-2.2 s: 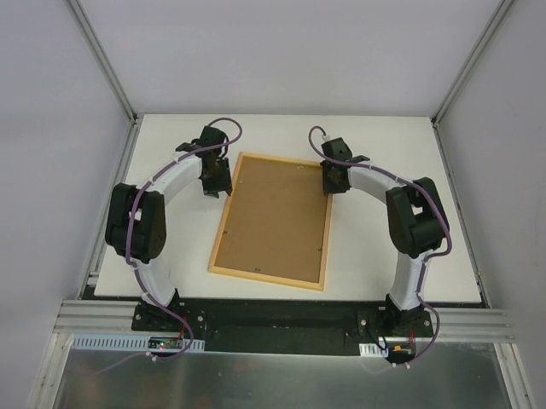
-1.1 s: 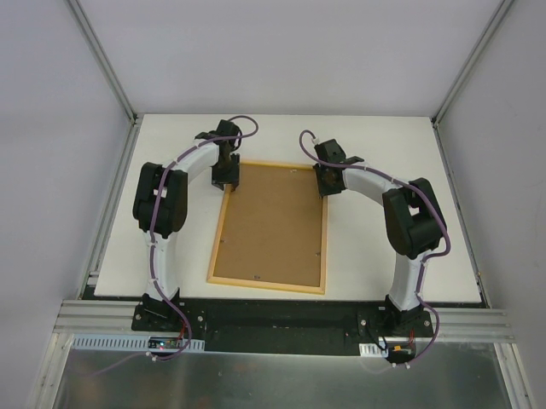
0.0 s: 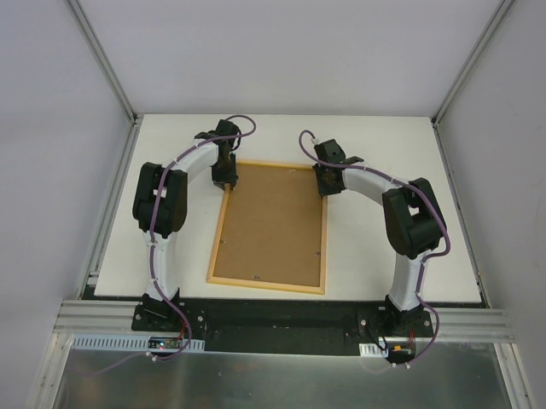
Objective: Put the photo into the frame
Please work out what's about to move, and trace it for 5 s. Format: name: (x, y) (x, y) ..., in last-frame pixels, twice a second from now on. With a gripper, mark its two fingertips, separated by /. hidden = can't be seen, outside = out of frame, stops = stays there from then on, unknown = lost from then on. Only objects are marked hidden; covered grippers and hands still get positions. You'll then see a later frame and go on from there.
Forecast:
robot's left gripper: (224, 188)/(230, 188) (224, 188)/(229, 188) (216, 190)/(225, 189) (208, 233)/(220, 223) (216, 260)/(228, 246) (217, 278)/(229, 265) (221, 284)/(231, 274) (225, 266)/(230, 260) (216, 210)/(218, 209) (215, 198)/(217, 197) (215, 196)/(217, 196)
robot's right gripper: (324, 194)/(327, 193) (324, 194)/(327, 193) (325, 194)/(328, 194) (326, 194)/(329, 194) (329, 195)/(335, 196) (328, 195)/(340, 200) (333, 186)/(346, 191) (337, 185)/(350, 190) (341, 193)/(358, 197) (342, 202)/(362, 205) (338, 228)/(356, 229)

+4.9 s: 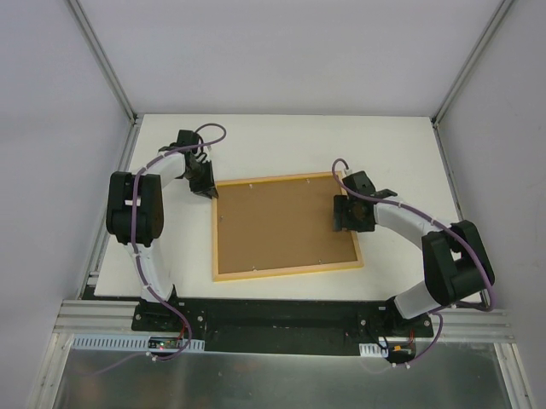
robot's left gripper: (215, 196)/(217, 196) (215, 195)/(216, 195) (213, 194)/(215, 193) (211, 194)/(216, 193) (205, 202)/(218, 200) (202, 213)/(215, 213) (204, 216)/(217, 215) (206, 213)/(214, 212) stops
robot's right gripper: (338, 229)/(358, 229) (343, 229)/(354, 229) (347, 229)/(350, 229) (347, 229)/(350, 229) (345, 228)/(349, 228) (345, 227)/(348, 227) stops

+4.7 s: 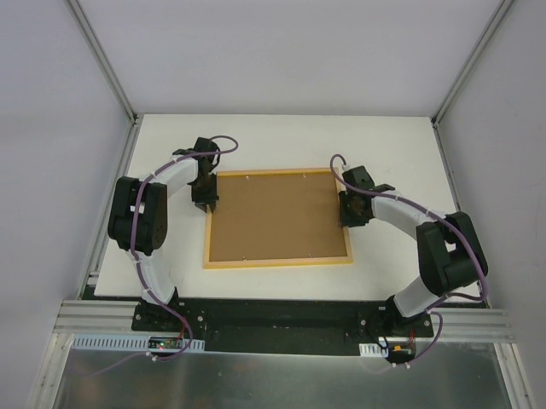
robot's left gripper: (209, 210)/(213, 210) (208, 210)/(216, 210) (209, 210)/(218, 210) (209, 207)/(217, 207) (210, 207)/(215, 207) (210, 207)/(215, 207) (210, 206)/(215, 207) (210, 206)/(215, 206) (209, 206)/(215, 206) (210, 191)/(230, 192) (270, 241)/(290, 260)

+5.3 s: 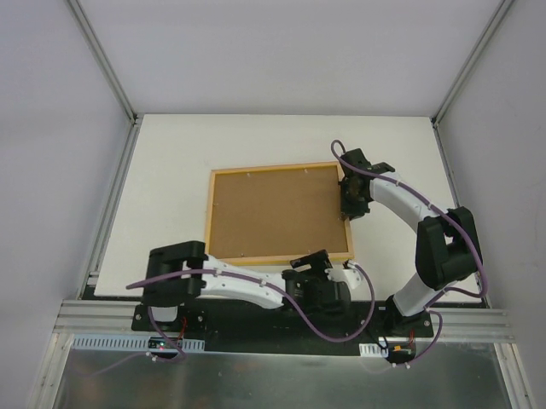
yellow wooden picture frame with photo: (277, 214) (277, 213) (278, 212) (281, 207) (284, 201) (282, 191) (271, 182) (261, 180) (247, 174) (235, 172) (253, 202)
robot's left gripper: (305, 255)/(316, 279) (314, 245)/(319, 265) (314, 243)/(315, 249) (317, 238)/(317, 242) (325, 225)/(325, 229) (323, 199)/(325, 204) (302, 166)/(306, 172) (280, 129)/(286, 135) (265, 100)/(272, 103) (224, 110)/(228, 108) (238, 145)/(241, 142)
robot's right gripper: (346, 218)/(349, 218) (346, 218)/(350, 218) (347, 217)/(350, 218) (343, 208)/(361, 210) (377, 168)/(406, 176) (392, 163)/(420, 175) (394, 165)/(417, 180) (379, 183)/(400, 196) (370, 184)/(389, 197) (362, 187)/(381, 199) (348, 195)/(366, 205)

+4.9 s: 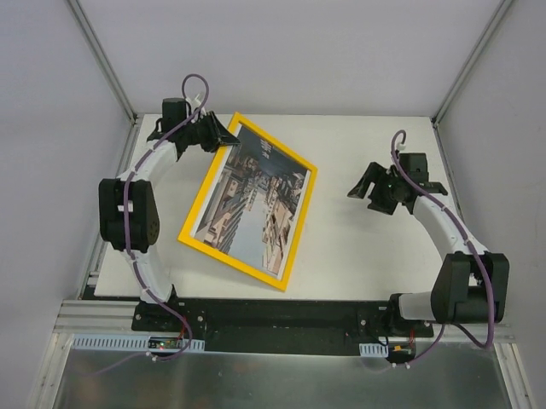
yellow wooden picture frame with photo: (251, 201) (267, 206) (265, 210) (265, 210) (265, 210) (276, 201) stops
robot's left gripper: (235, 143)/(238, 140) (243, 164)/(249, 155) (210, 163)/(224, 155) (194, 212)/(195, 211) (200, 226)/(201, 226) (240, 247)/(241, 246) (227, 182)/(228, 181) (208, 149)/(209, 149) (212, 151)/(212, 151) (214, 159)/(215, 159) (209, 170)/(210, 169)
robot's right gripper: (350, 195)/(368, 205) (343, 199)/(361, 210) (333, 207)/(348, 212) (331, 223)/(331, 223) (325, 207)/(325, 207) (322, 178)/(323, 178) (334, 175)/(334, 175) (348, 237)/(349, 237) (344, 245)/(344, 245) (338, 242)/(338, 242) (340, 227)/(340, 227)

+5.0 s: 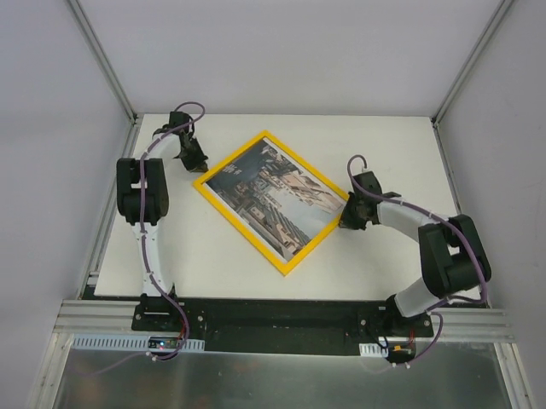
yellow wooden picture frame with photo: (274, 199) (283, 201) (279, 207) (279, 207) (277, 206) (275, 205) (274, 205) (279, 208) stops
robot's left gripper: (208, 172)/(209, 172) (217, 235)/(218, 235) (210, 195)/(212, 194) (215, 169)/(216, 169) (216, 175)/(217, 174) (218, 177)/(219, 176) (220, 194)/(221, 194) (226, 207)/(226, 206) (226, 209)/(227, 209) (226, 212)/(227, 212) (204, 182)/(230, 169)
robot's right gripper: (341, 225)/(341, 225) (350, 188)/(350, 188) (360, 187)/(360, 187) (357, 243)/(357, 243) (347, 242)/(347, 242) (337, 230)/(337, 230) (336, 208)/(336, 208) (334, 199)/(334, 199) (334, 196)/(334, 196) (334, 196)/(334, 196) (346, 164)/(371, 173)

